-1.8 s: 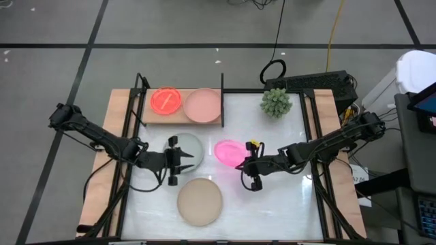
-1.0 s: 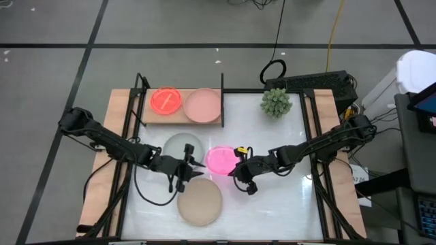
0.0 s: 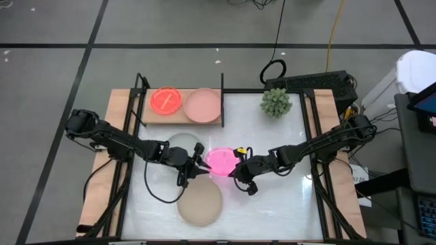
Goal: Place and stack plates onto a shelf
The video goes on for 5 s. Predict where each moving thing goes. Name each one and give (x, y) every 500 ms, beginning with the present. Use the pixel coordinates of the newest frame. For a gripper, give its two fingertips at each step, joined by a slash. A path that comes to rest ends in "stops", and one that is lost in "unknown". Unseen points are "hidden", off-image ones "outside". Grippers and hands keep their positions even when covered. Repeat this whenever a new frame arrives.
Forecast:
translucent pink plate: (222, 161) (222, 160) (222, 160) (217, 154) (206, 139) (194, 125) (175, 103) (167, 96) (166, 98) stops
robot's left gripper: (210, 169)/(209, 173) (213, 170)/(211, 173) (212, 171)/(211, 174) (211, 173)/(211, 173) (208, 168)/(208, 168) (190, 143)/(190, 143) (177, 117)/(177, 117) (171, 106)/(171, 106) (171, 106)/(171, 106) (173, 108)/(174, 110) (174, 118)/(176, 122)
robot's right gripper: (227, 175)/(227, 175) (227, 174)/(227, 174) (228, 174)/(228, 174) (226, 174)/(226, 173) (227, 173)/(225, 163) (231, 175)/(229, 164) (230, 175)/(229, 165) (230, 175)/(228, 165) (230, 175)/(228, 165) (230, 175)/(228, 165) (225, 174)/(224, 165)

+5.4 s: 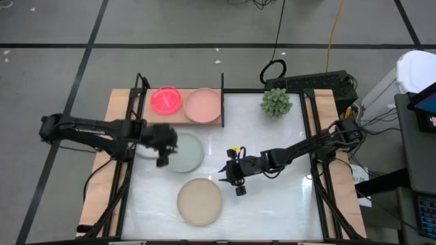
grey-green plate: (183, 152) (183, 152) (183, 152) (183, 152) (185, 150) (189, 142) (193, 129) (195, 101) (196, 91) (201, 96) (203, 100)
robot's left gripper: (177, 147)/(177, 151) (175, 163)/(173, 175) (175, 167)/(173, 177) (175, 168)/(174, 173) (177, 167)/(176, 168) (180, 166)/(180, 166) (184, 149)/(184, 149) (189, 120)/(188, 121) (192, 111)/(192, 111) (198, 114)/(197, 115) (200, 115)/(200, 117)

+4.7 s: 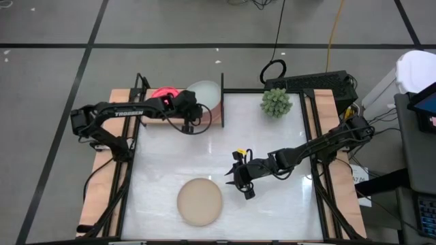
beige plate: (200, 201) (200, 201) (200, 201) (200, 201) (200, 201) (200, 201) (202, 196) (205, 188) (205, 182) (206, 179) (206, 177)
robot's left gripper: (199, 113)/(199, 115) (200, 114)/(200, 119) (202, 117)/(202, 125) (199, 134)/(198, 142) (193, 163)/(192, 171) (188, 176)/(186, 185) (187, 177)/(186, 186) (189, 178)/(187, 187) (188, 187)/(186, 196) (189, 187)/(183, 201) (191, 187)/(187, 193)
robot's right gripper: (226, 182)/(224, 176) (226, 182)/(224, 176) (226, 182)/(224, 176) (228, 190)/(226, 183) (225, 201)/(222, 195) (222, 208)/(219, 203) (223, 207)/(221, 205) (221, 204)/(221, 204) (220, 198)/(220, 198) (220, 195)/(220, 195) (221, 194)/(221, 194)

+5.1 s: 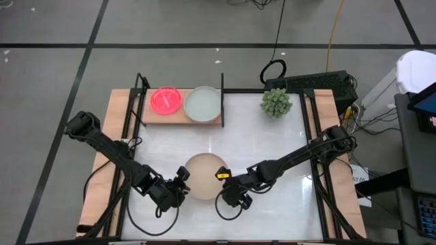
beige plate: (206, 176) (205, 175) (204, 172) (205, 161) (203, 133) (198, 100) (197, 90) (201, 93) (203, 97) (204, 103) (203, 103)
robot's left gripper: (190, 189)/(187, 192) (189, 190)/(189, 190) (191, 188)/(190, 188) (192, 182)/(192, 182) (194, 154)/(193, 155) (191, 119)/(191, 120) (193, 110)/(193, 111) (198, 114)/(198, 114) (201, 115)/(201, 116) (202, 117)/(202, 121) (199, 115)/(201, 124)
robot's right gripper: (220, 193)/(220, 193) (220, 192)/(220, 192) (217, 192)/(214, 186) (226, 200)/(222, 189) (237, 193)/(236, 188) (238, 187)/(238, 187) stops

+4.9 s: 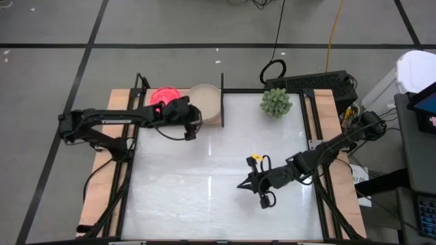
robot's left gripper: (201, 113)/(202, 123) (193, 137)/(193, 145) (181, 150)/(181, 154) (177, 153)/(177, 154) (172, 150)/(172, 150) (170, 152)/(169, 152) stops
robot's right gripper: (237, 187)/(237, 187) (239, 176)/(239, 176) (256, 169)/(256, 169) (263, 163)/(263, 163) (264, 162)/(264, 162) (266, 162)/(266, 162) (268, 161)/(268, 161) (269, 161)/(269, 161) (271, 160)/(271, 160) (274, 159)/(274, 159) (273, 154)/(273, 154)

